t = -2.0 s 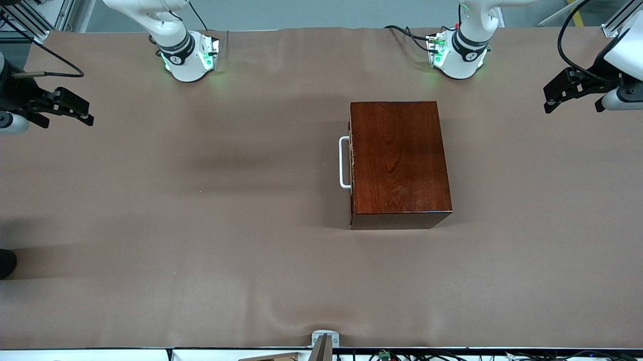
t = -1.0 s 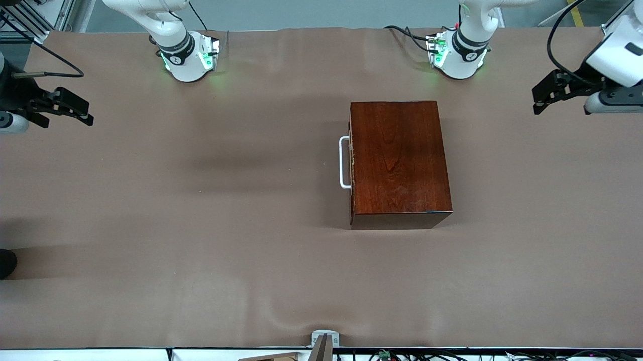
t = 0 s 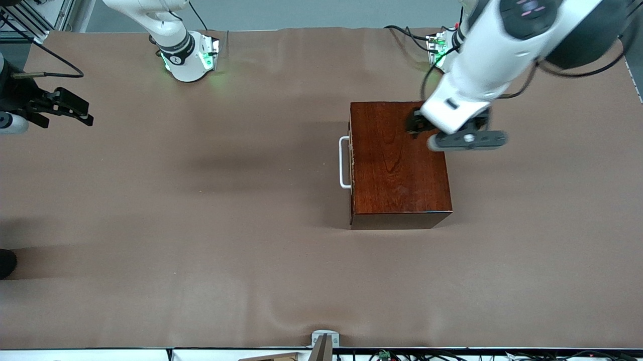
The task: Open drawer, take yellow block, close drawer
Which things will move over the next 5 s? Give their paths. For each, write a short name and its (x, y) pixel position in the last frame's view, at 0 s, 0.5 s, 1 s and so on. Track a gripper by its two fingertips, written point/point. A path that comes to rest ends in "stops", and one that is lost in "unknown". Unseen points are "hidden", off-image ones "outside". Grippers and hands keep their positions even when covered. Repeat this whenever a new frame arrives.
wooden drawer with white handle: (392, 162) (392, 162) (392, 162) (392, 162) (392, 162) (392, 162) (391, 162) (387, 162) (378, 162) (372, 162) (366, 162)
robot's left gripper: (414, 136)/(453, 135) (347, 154)/(382, 152) (314, 162)/(347, 159) (308, 163)/(337, 160) (312, 167)/(340, 165) (314, 168)/(341, 166) (317, 169)/(343, 166) (311, 171)/(338, 167) (301, 168)/(328, 163) (295, 168)/(322, 163) (287, 166)/(315, 162)

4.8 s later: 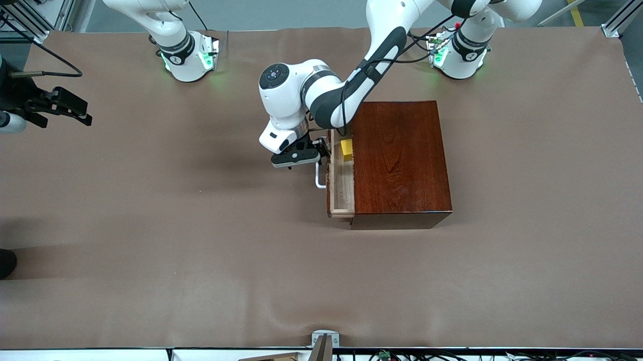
robot's left gripper: (291, 167)/(318, 162) (284, 165)/(312, 162) (280, 165)/(308, 162) (282, 166)/(313, 161) (338, 166)/(375, 156) (441, 171)/(484, 161) (501, 164)/(546, 156) (551, 147)/(597, 141) (556, 144)/(603, 138) (556, 140)/(602, 134) (549, 139)/(594, 134)
robot's right gripper: (48, 124)/(89, 122) (47, 124)/(89, 122) (46, 124)/(87, 122) (44, 124)/(86, 122) (47, 125)/(88, 123) (53, 126)/(94, 125) (86, 113)/(120, 121) (112, 107)/(144, 122) (142, 104)/(171, 124) (166, 113)/(191, 136) (226, 120)/(245, 147)

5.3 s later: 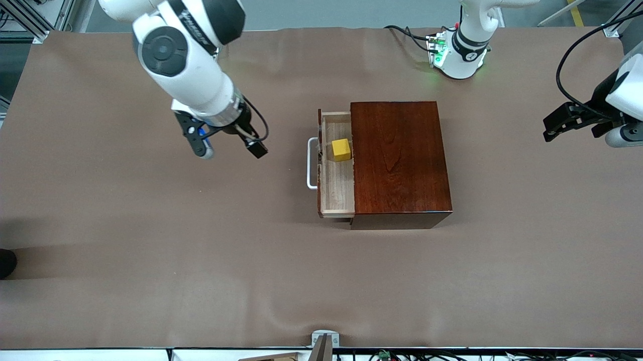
yellow block: (342, 149) (342, 149) (342, 149) (342, 149) (342, 149) (342, 149) (342, 149) (340, 150) (334, 153) (323, 156) (302, 159)
robot's left gripper: (548, 138)/(592, 134) (543, 133)/(589, 130) (539, 133)/(584, 130) (535, 133)/(580, 131) (534, 133)/(578, 131) (531, 135)/(575, 132) (524, 134)/(568, 132) (518, 131)/(562, 130) (497, 127)/(541, 129) (447, 126)/(488, 131) (382, 128)/(419, 125)
robot's right gripper: (246, 123)/(263, 151) (280, 125)/(293, 153) (305, 127)/(314, 155) (323, 130)/(330, 158) (332, 130)/(337, 157) (335, 132)/(339, 159) (335, 136)/(339, 158) (338, 144)/(341, 159) (329, 149)/(330, 165) (320, 153)/(321, 170) (295, 154)/(298, 172)

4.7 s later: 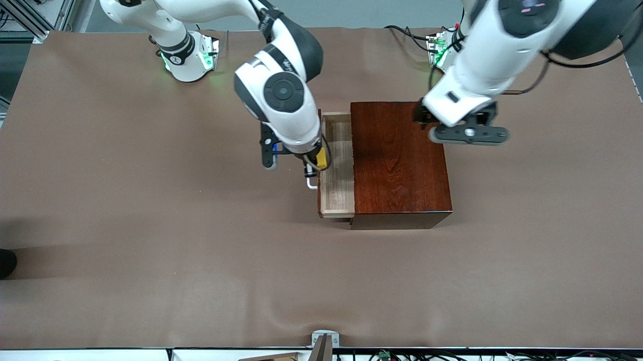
wooden drawer with white handle: (360, 162) (360, 162) (360, 162) (360, 162) (362, 162) (368, 162) (373, 162) (383, 162) (392, 162) stops
yellow block: (316, 157) (292, 161) (251, 166) (210, 171) (175, 177) (147, 184) (122, 192) (125, 194) (129, 196) stops
robot's left gripper: (422, 126)/(462, 128) (352, 134)/(387, 128) (308, 147)/(338, 134) (281, 159)/(305, 143) (275, 172)/(294, 154) (286, 179)/(303, 160) (302, 180)/(317, 159) (323, 179)/(336, 156) (319, 179)/(332, 155) (306, 167)/(331, 147) (372, 175)/(404, 155)
robot's right gripper: (312, 153)/(313, 171) (286, 154)/(290, 172) (253, 158)/(260, 176) (202, 165)/(213, 182) (162, 175)/(177, 187) (124, 182)/(141, 190) (114, 194)/(131, 199) (113, 198)/(128, 201) (119, 198)/(134, 200) (121, 198)/(135, 200) (126, 197)/(140, 199)

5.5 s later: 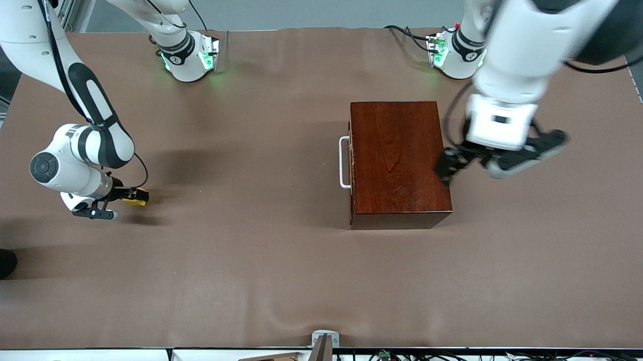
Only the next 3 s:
robot's left gripper: (447, 184)/(483, 167) (505, 174)/(546, 164) (526, 143)/(571, 139) (535, 110)/(580, 109) (538, 103)/(584, 103) (542, 104)/(587, 103) (546, 103)/(591, 101)
robot's right gripper: (120, 196)/(144, 199) (110, 194)/(135, 197) (83, 194)/(112, 196) (65, 175)/(97, 177) (47, 145)/(83, 146) (49, 121)/(89, 118) (39, 116)/(82, 112)

